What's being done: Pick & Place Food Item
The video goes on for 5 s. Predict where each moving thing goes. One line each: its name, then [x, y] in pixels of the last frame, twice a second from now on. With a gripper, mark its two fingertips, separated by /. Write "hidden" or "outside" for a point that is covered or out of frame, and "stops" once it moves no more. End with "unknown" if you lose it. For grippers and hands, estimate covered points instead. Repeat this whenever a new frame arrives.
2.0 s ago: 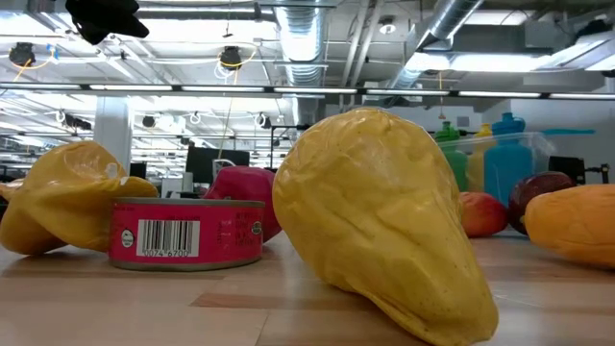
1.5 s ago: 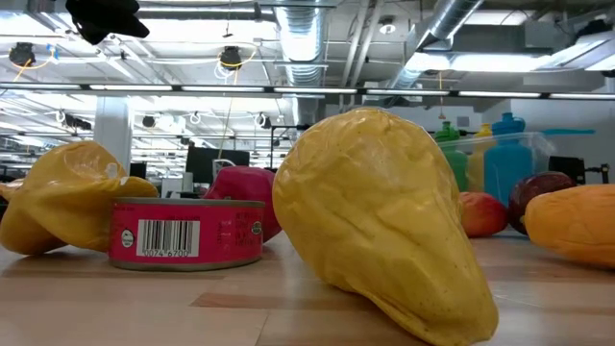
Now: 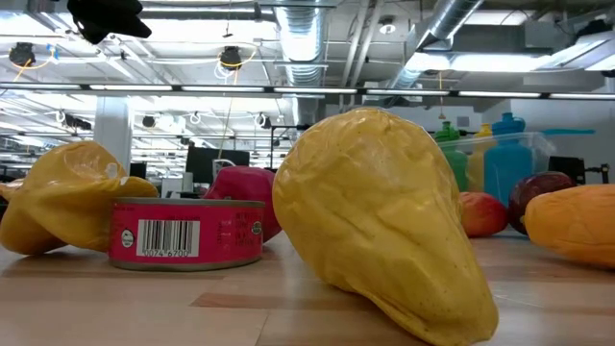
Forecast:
red tuna can: [186, 234] [186, 234] [186, 234] [209, 233] [278, 230] [279, 230] [274, 229] [283, 172] [430, 65] [613, 34] hidden
yellow squash: [382, 223] [381, 224] [380, 226] [421, 224] [544, 214] [539, 214] stops
oblong orange vegetable: [598, 225] [598, 225] [598, 225] [602, 224] [613, 222] stops
robot's right gripper: outside outside [192, 133]/[195, 138] [232, 217]/[224, 201] [310, 139]/[296, 132] [271, 211]/[261, 196] [281, 234]/[280, 232] [291, 172]/[291, 172] outside outside outside

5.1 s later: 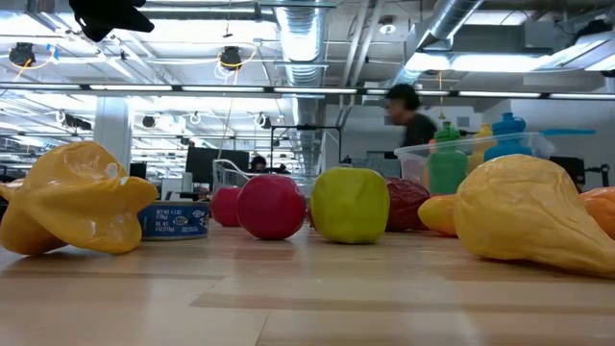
blue tuna can: [168, 220] [168, 220] [168, 220] [168, 220] [168, 220] [168, 220] [168, 220] [168, 219] [175, 197] [193, 140] [366, 25]
yellow starfruit: [75, 200] [75, 200] [75, 200] [75, 200] [75, 200] [75, 200] [75, 200] [41, 198] [17, 196] [6, 194] [10, 196]
robot's left gripper: [151, 26]/[144, 5] [151, 26]/[143, 5] [151, 26]/[143, 5] [151, 26]/[143, 5] [151, 26]/[143, 5] [150, 26]/[141, 5] [141, 20]/outside stops
robot's right gripper: outside outside outside outside outside outside/[231, 12] [150, 170]/[152, 156] [182, 217]/[179, 205] [198, 215]/[198, 215] [203, 120]/[203, 120] outside

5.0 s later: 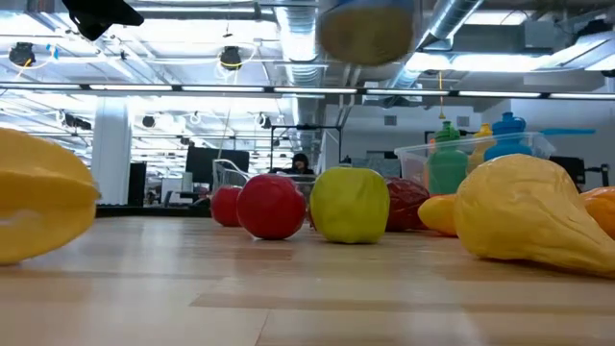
robot's left gripper: [141, 20]/outside [146, 19]/outside [148, 17]/outside [148, 18]/outside [149, 18]/outside [149, 18]/outside [149, 18]/outside [150, 17]/outside [153, 19]/outside stops
robot's right gripper: outside outside outside outside outside outside outside outside outside outside [480, 33]/[464, 50]

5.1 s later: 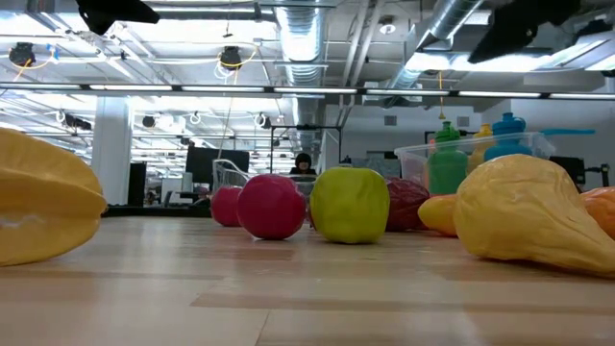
dark red apple: hidden hidden hidden hidden hidden [482, 41] [420, 14] hidden [380, 0] [339, 48] [277, 125]
robot's left gripper: [156, 17]/outside [156, 17]/outside [155, 17]/outside [155, 17]/outside [153, 23]/[147, 4] [148, 19]/[144, 5] [109, 22]/[95, 5] [90, 4]/outside [140, 55]/[134, 49] [153, 67]/[150, 63] [155, 72]/[152, 68]
robot's right gripper: [483, 49]/[468, 67] [538, 161]/[515, 159] [557, 197]/[533, 196] [551, 204]/[536, 203] [563, 177]/[545, 180] [493, 27]/[474, 54] outside outside outside [293, 32]/[303, 45] [271, 126]/[287, 126]

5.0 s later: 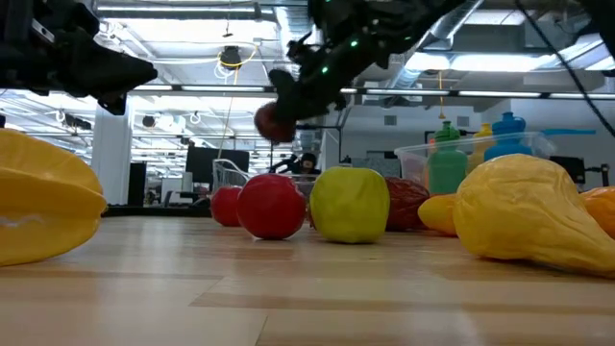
dark red apple: [276, 122] [292, 164] hidden hidden hidden hidden hidden hidden hidden hidden hidden
robot's left gripper: [155, 71]/[152, 67] [157, 79]/[154, 75] [157, 79]/[154, 75] [159, 54]/[157, 50] [163, 55]/[162, 51] [148, 69]/[143, 65] [147, 68]/[142, 64] [147, 68]/[142, 64] [147, 67]/[142, 63] [148, 62]/[142, 57] [148, 61]/[143, 56]
robot's right gripper: [271, 120]/[287, 122] [284, 159]/[300, 156] [285, 159]/[305, 155] [287, 113]/[305, 114] [285, 81]/[300, 87] [300, 79]/[309, 87] [328, 131]/[327, 130] [312, 113]/[300, 122] [332, 174]/[321, 174] [339, 204]/[331, 200] [343, 208]/[337, 205]

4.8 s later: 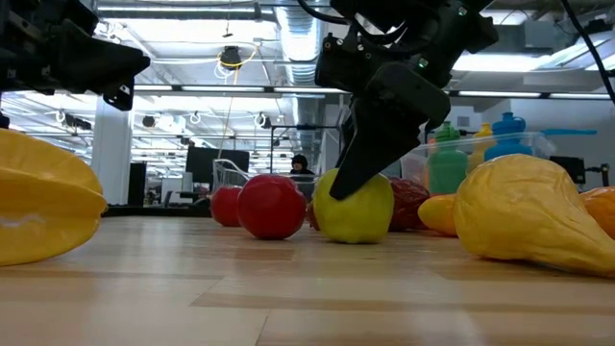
green apple: [354, 205] [365, 188] [334, 60] hidden hidden hidden [281, 79] [252, 126] [245, 164] [249, 176] [244, 191]
robot's right gripper: [343, 207]/[337, 204] [346, 176]/[339, 178] [318, 27]/[312, 52] outside outside outside [264, 59]/[286, 63] [236, 126]/[255, 127] [231, 154]/[250, 153] [232, 168]/[252, 166] [228, 169]/[250, 168]

